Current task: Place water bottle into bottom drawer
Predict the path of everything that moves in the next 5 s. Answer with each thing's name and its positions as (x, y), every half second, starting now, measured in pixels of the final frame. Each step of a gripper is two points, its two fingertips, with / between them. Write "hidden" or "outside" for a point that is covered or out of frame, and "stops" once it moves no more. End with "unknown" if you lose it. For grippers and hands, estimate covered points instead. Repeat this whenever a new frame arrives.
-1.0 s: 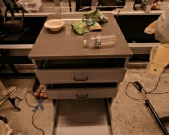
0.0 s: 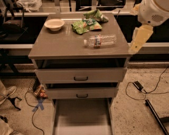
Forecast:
clear plastic water bottle: (101, 41) (101, 41) (101, 41) (101, 41) (101, 41) (101, 41) (101, 41) (101, 41) (104, 41) (114, 43) (122, 56)
robot gripper with yellow fingers: (132, 52)/(131, 12) (119, 45)/(118, 12) (112, 44)/(111, 14) (108, 46)/(109, 18) (105, 48)/(105, 22) (103, 51)/(103, 26) (101, 52)/(101, 28) (101, 49)/(101, 37) (104, 47)/(104, 37) (114, 50)/(114, 38) (119, 62)/(121, 51)

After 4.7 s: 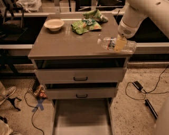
clear plastic water bottle: (118, 45) (124, 61) (124, 70) (118, 78) (103, 92) (93, 101) (94, 103) (95, 105) (92, 111) (87, 115) (83, 118)
robot gripper with yellow fingers: (116, 51)/(117, 40) (121, 67)/(123, 57) (121, 75)/(124, 65) (115, 83)/(118, 73) (100, 97)/(103, 87) (91, 107)/(94, 96) (91, 108)/(95, 98) (91, 110)/(95, 101) (89, 115)/(93, 107) (85, 120)/(88, 113) (80, 122)/(83, 116)

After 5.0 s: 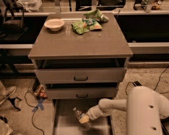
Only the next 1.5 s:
clear plastic water bottle: (83, 118) (81, 120) (80, 122) (80, 122)
robot gripper with yellow fingers: (80, 122)/(83, 116) (78, 123)/(81, 118) (77, 124)/(80, 119) (77, 125)/(80, 120)

